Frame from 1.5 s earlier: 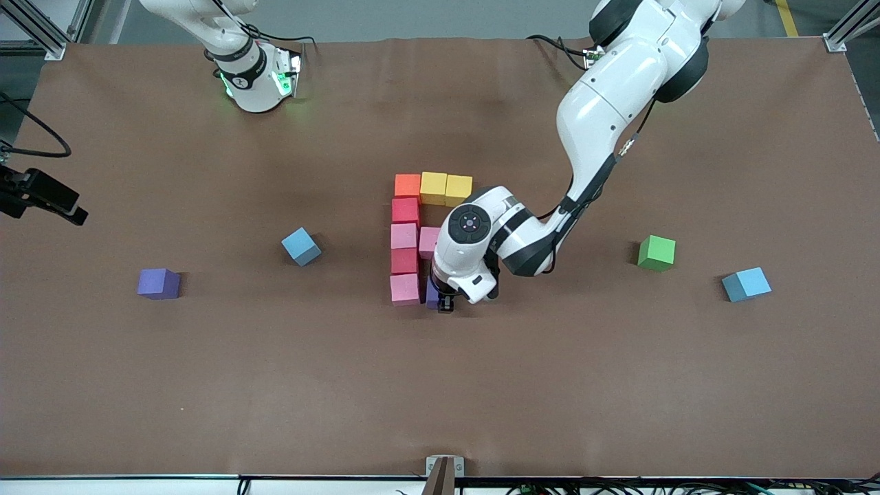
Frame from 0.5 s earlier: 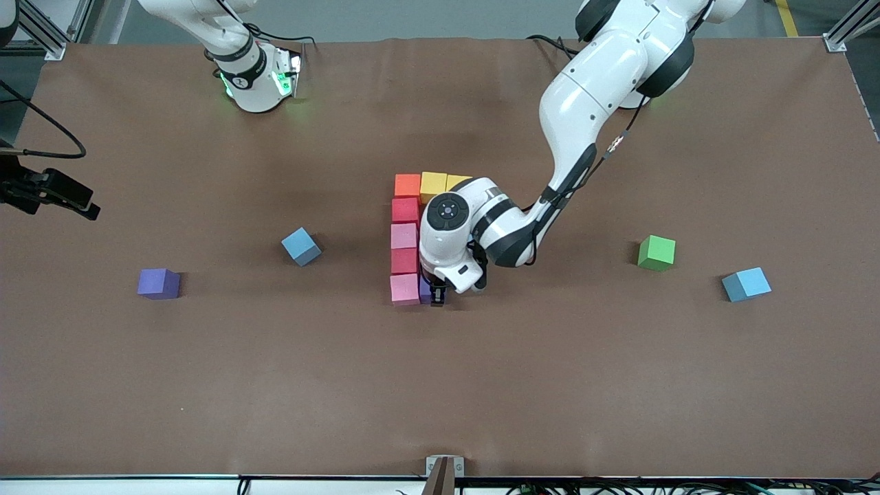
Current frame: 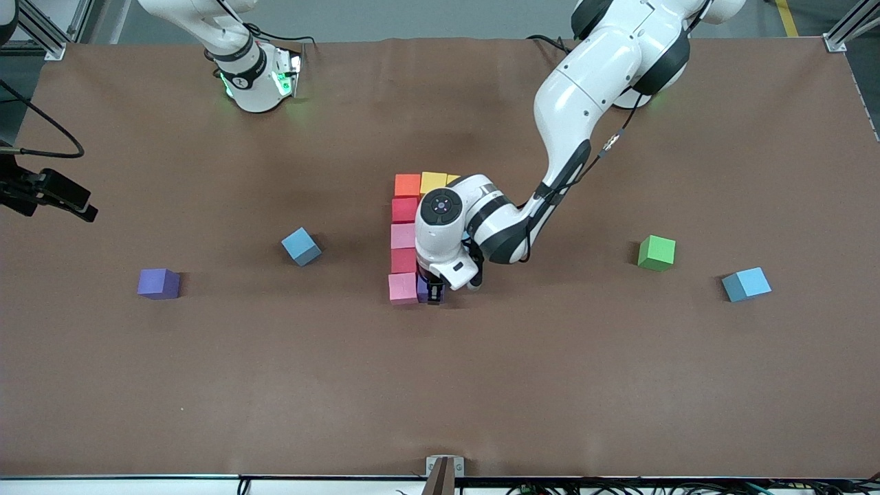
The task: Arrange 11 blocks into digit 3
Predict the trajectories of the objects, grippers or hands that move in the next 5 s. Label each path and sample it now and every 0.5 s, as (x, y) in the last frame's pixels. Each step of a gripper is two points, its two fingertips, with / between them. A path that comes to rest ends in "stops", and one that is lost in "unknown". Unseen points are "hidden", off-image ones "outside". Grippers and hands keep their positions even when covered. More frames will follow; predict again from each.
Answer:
green block: (656, 252) (656, 252) (656, 252) (656, 252) (656, 252) (656, 252) (656, 252) (656, 254) (647, 264) (600, 285) (541, 294)
robot's left gripper: (434, 298)/(434, 277) (430, 301)/(432, 272) (435, 312)/(436, 276) (502, 321)/(511, 282) (609, 322)/(629, 287) (650, 275)/(684, 258) (648, 256)/(685, 255) (641, 249)/(675, 256) (644, 262)/(666, 264) (586, 292)/(607, 283) (540, 305)/(554, 288)

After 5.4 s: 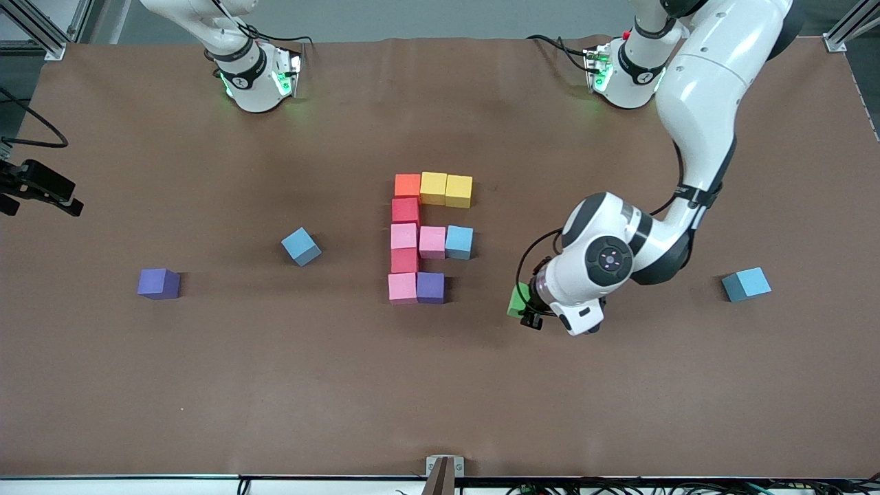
green block: (523, 301) (499, 304) (476, 295) (467, 290) (462, 289) stops
robot's left gripper: (525, 313)/(530, 291) (501, 314)/(499, 292) (477, 304)/(474, 283) (468, 298)/(465, 277) (463, 297)/(460, 277) (460, 301)/(457, 280) (460, 307)/(457, 274) (453, 299)/(459, 262) (496, 275)/(530, 246) (626, 260)/(676, 241) (710, 209)/(772, 200)
robot's right gripper: (20, 210)/(79, 211) (20, 209)/(79, 211) (23, 208)/(81, 210) (36, 206)/(92, 208) (45, 188)/(101, 189) (50, 189)/(106, 189) (51, 189)/(107, 189) (49, 189)/(104, 189) (48, 189)/(104, 189) (43, 188)/(100, 188) (40, 181)/(97, 181)

